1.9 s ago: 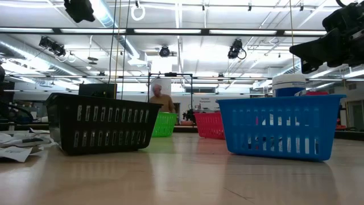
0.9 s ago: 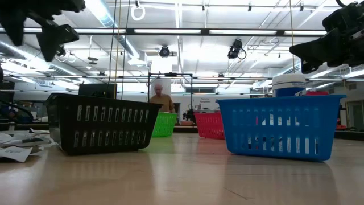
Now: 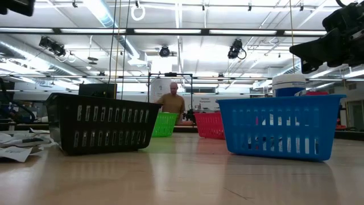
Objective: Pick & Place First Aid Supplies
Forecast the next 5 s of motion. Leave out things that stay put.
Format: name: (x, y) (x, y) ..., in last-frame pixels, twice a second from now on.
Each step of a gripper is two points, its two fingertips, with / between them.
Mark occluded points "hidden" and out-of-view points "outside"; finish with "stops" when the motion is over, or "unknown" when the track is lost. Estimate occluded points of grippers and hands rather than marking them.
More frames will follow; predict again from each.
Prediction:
robot's left gripper: outside outside outside outside outside outside outside outside outside outside (58, 57)/(28, 54)

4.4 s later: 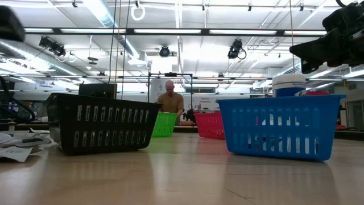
white gauze packet: hidden (19, 48) (48, 64) (76, 79) (100, 97) (104, 125) (106, 136) stops
robot's left gripper: outside (40, 56)/(5, 53) (107, 61)/(86, 59) (107, 93)/(85, 93) (112, 93)/(80, 94) (112, 70)/(67, 64) (62, 24)/outside outside outside outside outside

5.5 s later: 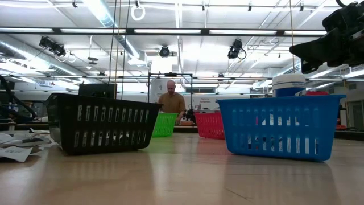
robot's left gripper: outside outside outside outside outside outside outside outside outside outside (55, 55)/(15, 48)

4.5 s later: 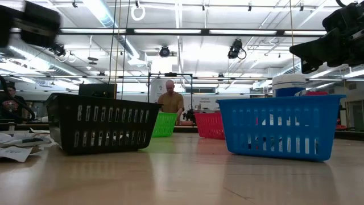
white gauze packet: hidden (35, 46) (79, 58) (114, 71) (112, 84) (112, 104) (111, 125) (110, 133) stops
robot's left gripper: outside (55, 55)/(15, 48) (114, 62)/(90, 59) (124, 78)/(102, 77) (118, 83)/(93, 83) (116, 101)/(91, 102) (125, 100)/(90, 103) (107, 55)/(64, 49) outside outside outside

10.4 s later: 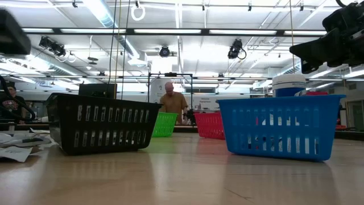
white gauze packet: hidden (35, 67) (70, 81) (97, 107) (101, 130) stops
robot's left gripper: outside (20, 64)/outside (101, 79)/(71, 80) (105, 88)/(79, 89) (110, 88)/(74, 88) (92, 70)/(42, 66) outside outside outside outside outside

